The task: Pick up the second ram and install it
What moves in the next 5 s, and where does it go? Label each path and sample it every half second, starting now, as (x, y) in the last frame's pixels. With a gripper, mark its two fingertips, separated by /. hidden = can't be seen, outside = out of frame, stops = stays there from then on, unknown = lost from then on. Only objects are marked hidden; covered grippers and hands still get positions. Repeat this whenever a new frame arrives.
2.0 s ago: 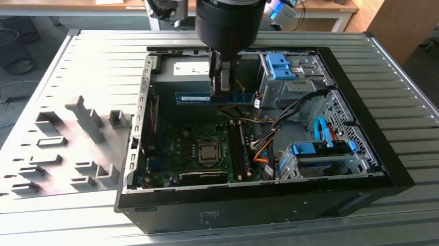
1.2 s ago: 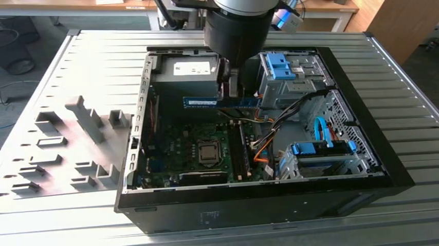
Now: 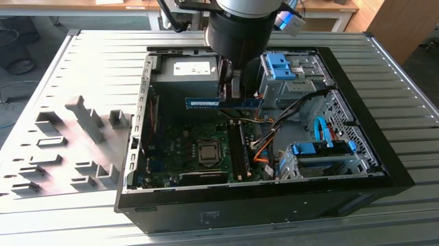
blue RAM stick: (224, 103) (226, 105) (228, 107) (230, 110) (231, 112) (232, 113) (232, 115) (233, 117) (233, 119) (233, 121) (233, 124)
gripper: (226, 105)/(226, 106) (228, 106)/(228, 108) (231, 108)/(231, 110) (233, 110)/(233, 112) (234, 113)/(234, 114) (234, 114)/(234, 116) (234, 115)/(234, 117) (235, 117)/(235, 119) (235, 119)/(235, 120) (235, 122)/(236, 123) (235, 124)/(236, 126)

